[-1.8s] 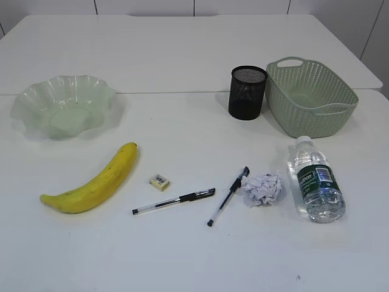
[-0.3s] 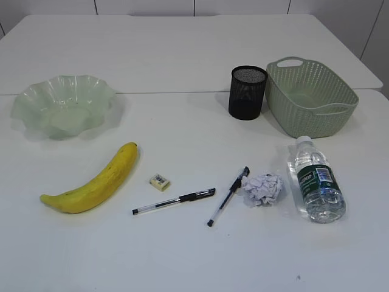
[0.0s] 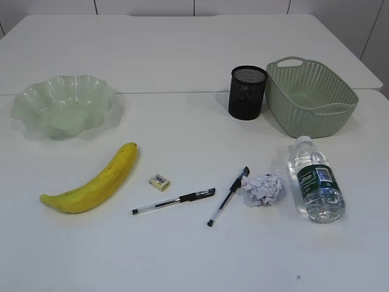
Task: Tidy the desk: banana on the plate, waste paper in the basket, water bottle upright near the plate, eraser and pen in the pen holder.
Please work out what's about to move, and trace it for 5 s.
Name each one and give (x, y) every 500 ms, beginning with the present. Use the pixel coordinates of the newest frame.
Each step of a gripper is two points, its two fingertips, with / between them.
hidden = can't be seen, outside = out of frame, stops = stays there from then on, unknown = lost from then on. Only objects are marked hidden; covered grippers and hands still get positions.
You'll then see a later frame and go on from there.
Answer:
robot's left gripper: outside outside outside outside outside outside outside/(24, 111) (21, 115)/(45, 136) (50, 100)/(71, 121) (65, 117)/(89, 128) (95, 145)/(116, 149)

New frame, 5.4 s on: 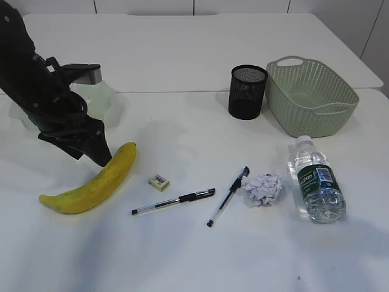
yellow banana: (96, 186) (96, 186) (96, 186) (95, 185) (93, 183) (103, 180) (108, 141) (109, 93) (66, 52) (38, 41) (43, 61)
robot's left gripper: (94, 157)/(115, 163) (100, 175)/(120, 185) (99, 187)/(117, 199) (98, 188)/(114, 199) (98, 189)/(107, 197) (100, 189)/(109, 196) (108, 156)/(117, 162) (104, 97)/(114, 104) (63, 55)/(76, 60) (33, 38)/(47, 42) (32, 66)/(45, 68)

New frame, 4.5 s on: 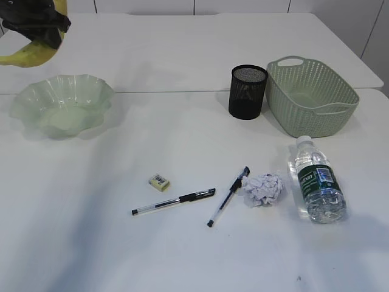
yellow banana: (38, 40) (43, 61) (48, 81) (53, 101) (56, 94) (58, 86) (63, 85) (69, 86) (73, 88) (72, 89) (71, 92)
pale green wavy plate: (63, 106) (63, 103) (62, 100) (61, 97) (64, 98) (66, 99) stops
robot's left gripper: (34, 38)/(48, 42) (31, 64)/(44, 67) (44, 89)/(57, 91) (50, 101)/(62, 102) (51, 102)/(63, 103) (53, 89)/(65, 90) (63, 73)/(74, 72) (67, 81)/(79, 80) (70, 87)/(81, 87) (68, 88)/(80, 88) (68, 92)/(80, 91)

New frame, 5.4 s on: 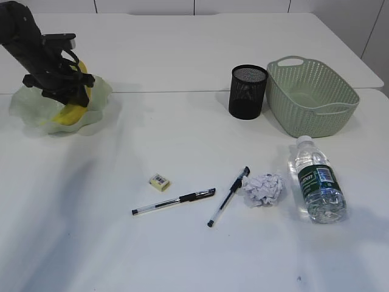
yellow banana: (72, 103) (76, 102) (83, 100) stops
robot's left gripper: (69, 101)/(81, 101) (69, 101)/(82, 101) (69, 100)/(85, 99) (67, 80)/(84, 79) (41, 31)/(59, 29) outside outside outside outside stops
robot's right gripper: outside outside outside outside (327, 170)/(355, 180) (293, 159)/(313, 161) (271, 163)/(278, 148) (273, 163)/(276, 145) (274, 172)/(274, 152) (271, 193)/(269, 173) (270, 196)/(268, 176)

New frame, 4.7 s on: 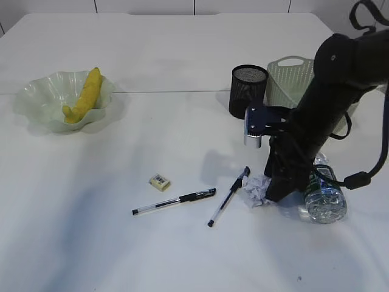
crumpled paper ball: (261, 190) (259, 190) (256, 190) (253, 190) (242, 146) (247, 95) (268, 58) (298, 55) (308, 76) (300, 100) (298, 106)
robot's right gripper: (271, 197)/(269, 177) (268, 192)/(267, 172) (258, 198)/(256, 183) (254, 192)/(254, 189) (243, 161)/(244, 159) (238, 85)/(239, 84) (267, 53)/(269, 52) (300, 43)/(301, 42) (309, 67)/(311, 67) (298, 80)/(317, 75) (310, 59)/(334, 57)

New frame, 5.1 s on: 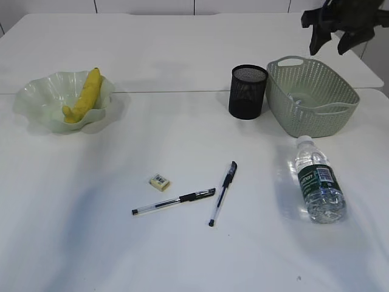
water bottle with green label: (318, 181) (318, 181) (318, 181) (318, 181) (318, 181) (319, 181) (319, 182) (318, 180) (314, 176) (307, 172) (302, 170)
robot's right gripper: (315, 53)/(340, 52) (307, 37)/(332, 40) (325, 86)/(354, 89) (341, 97)/(371, 96) (328, 116)/(356, 116) (302, 135)/(332, 141) (302, 154)/(331, 159) (302, 160)/(332, 165) (299, 161)/(328, 166) (291, 152)/(320, 158) (289, 148)/(318, 155)

